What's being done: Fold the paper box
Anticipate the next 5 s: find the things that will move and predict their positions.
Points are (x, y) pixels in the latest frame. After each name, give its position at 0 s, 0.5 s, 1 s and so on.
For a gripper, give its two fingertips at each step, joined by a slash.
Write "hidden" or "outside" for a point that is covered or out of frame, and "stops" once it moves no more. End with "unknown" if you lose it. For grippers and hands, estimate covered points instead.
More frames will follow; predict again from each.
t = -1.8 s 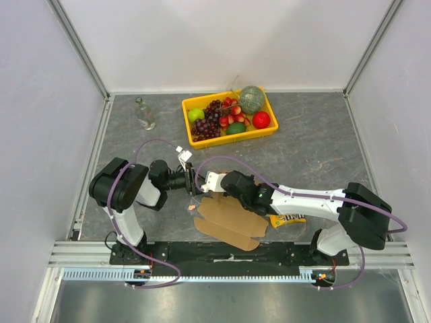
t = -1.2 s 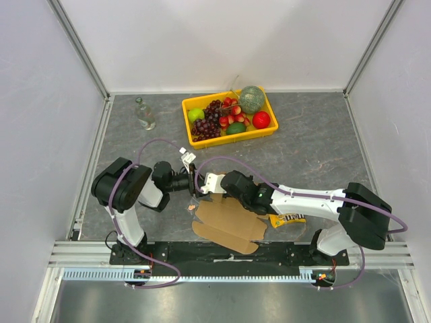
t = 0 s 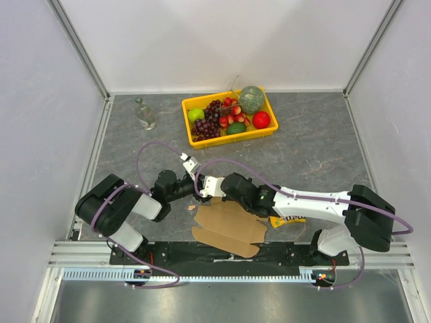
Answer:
brown cardboard box blank: (234, 216) (233, 219) (231, 221) (230, 215) (231, 205) (233, 201) (233, 202) stops
small clear packet: (193, 205) (193, 205) (193, 205) (193, 205) (193, 205) hidden hidden hidden hidden (193, 196) (193, 196)
robot's left gripper: (215, 181)/(221, 189) (214, 182)/(221, 190) (217, 186)/(218, 187) (220, 180)/(220, 180) (218, 165)/(222, 168) (207, 176)/(215, 181) (205, 177)/(214, 183) (205, 178)/(214, 184) (196, 179)/(205, 183) (199, 163)/(207, 165) (209, 169)/(215, 172)
robot's right gripper: (237, 181)/(237, 181) (235, 186)/(235, 186) (234, 187)/(234, 187) (236, 182)/(236, 182) (237, 172)/(237, 172) (238, 170)/(238, 170) (240, 172)/(240, 172) stops

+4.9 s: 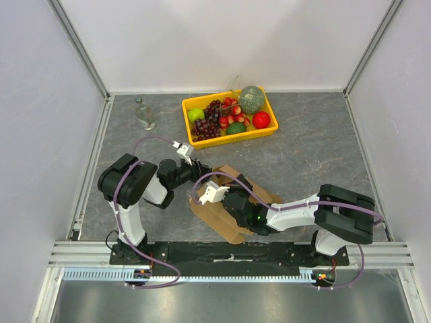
robot's left gripper: (209, 167)/(216, 170) (208, 173)/(214, 177) (211, 176)/(216, 180) (213, 178)/(218, 183) (215, 174)/(220, 179) (219, 174)/(224, 181) (218, 176)/(225, 182) (217, 178)/(222, 182) (218, 177)/(222, 180) (218, 176)/(221, 178) (219, 176)/(219, 176)
robot's right gripper: (240, 174)/(240, 174) (239, 175)/(239, 175) (239, 175)/(239, 175) (240, 175)/(240, 175) (240, 175)/(240, 175) (238, 176)/(238, 176) (235, 181)/(237, 177) (232, 183)/(235, 177) (230, 186)/(233, 180) stops

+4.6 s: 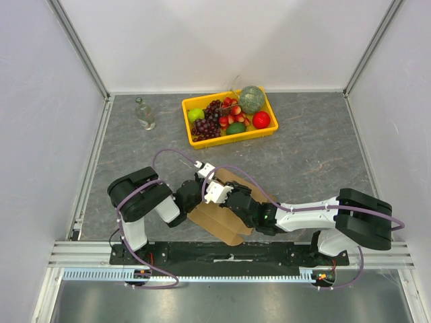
robot's left gripper: (218, 176)/(220, 178) (219, 176)/(219, 176) (210, 178)/(219, 184) (203, 186)/(213, 191) (204, 184)/(214, 190) (202, 185)/(216, 192) (203, 179)/(216, 186) (212, 176)/(220, 181) (216, 176)/(216, 176) (218, 175)/(218, 175) (221, 172)/(221, 172)
robot's right gripper: (229, 187)/(232, 181) (229, 187)/(232, 182) (228, 188)/(232, 182) (227, 189)/(231, 182) (226, 191)/(230, 184) (225, 191)/(229, 184) (225, 191)/(229, 184) (225, 191)/(229, 184) (223, 191)/(227, 184) (222, 192)/(227, 184) (222, 196)/(226, 188)

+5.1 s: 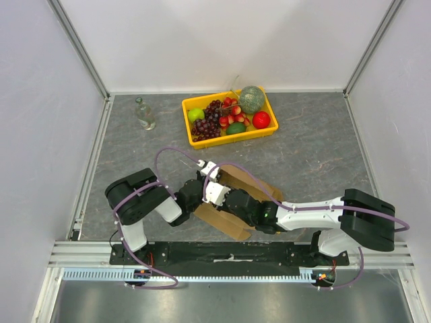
robot's left gripper: (219, 171)/(222, 173) (209, 176)/(220, 183) (207, 186)/(216, 193) (209, 177)/(209, 177) (202, 173)/(202, 173) (201, 174)/(201, 174) (201, 174)/(201, 174) (200, 175)/(200, 175) (223, 150)/(223, 150) (253, 163)/(253, 163) (261, 162)/(261, 162)
robot's right gripper: (222, 196)/(226, 189) (221, 189)/(226, 181) (233, 173)/(238, 169) (227, 163)/(227, 163) (221, 163)/(221, 163) (217, 168)/(217, 168) (216, 170)/(216, 170) (223, 164)/(227, 161) (264, 167)/(274, 167) (279, 189)/(290, 191) (283, 200)/(290, 201)

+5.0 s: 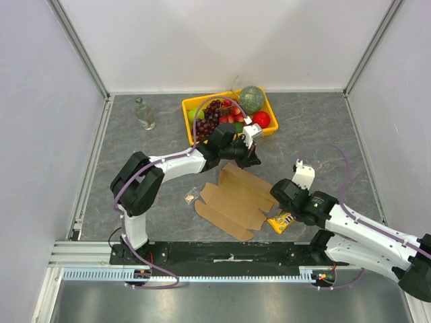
brown cardboard box blank: (238, 203) (238, 203) (237, 205) (228, 201) (223, 199) (221, 198) stops
small clear packet: (192, 196) (192, 196) (192, 196) (192, 196) (189, 198) (187, 200) (187, 200) stops
robot's left gripper: (260, 163)/(260, 163) (257, 170)/(257, 170) (241, 167)/(241, 167) (224, 156)/(224, 156) (210, 163)/(210, 163) (207, 169)/(207, 169) (204, 174)/(204, 174) stops
robot's right gripper: (283, 200)/(289, 201) (281, 198)/(281, 198) (278, 186)/(278, 186) (262, 171)/(262, 171) (249, 161)/(249, 161) (246, 161)/(246, 161) (246, 162)/(246, 162) (245, 156)/(248, 154) (236, 156)/(236, 156) (235, 162)/(235, 162) (234, 169)/(234, 169)

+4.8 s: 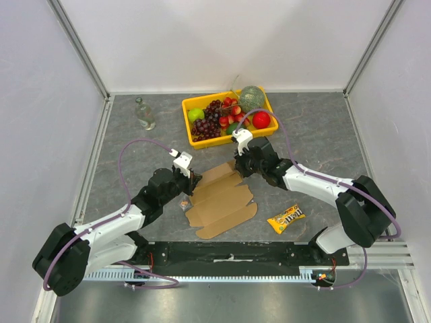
robot's right gripper: (235, 167)/(235, 167) (230, 173)/(230, 173) (227, 174)/(227, 174) (224, 174)/(224, 174) (227, 175)/(227, 175) (241, 171)/(241, 171) (245, 174)/(245, 174) (239, 177)/(239, 177) (238, 176)/(238, 176) (230, 175)/(230, 175) (228, 180)/(228, 180)

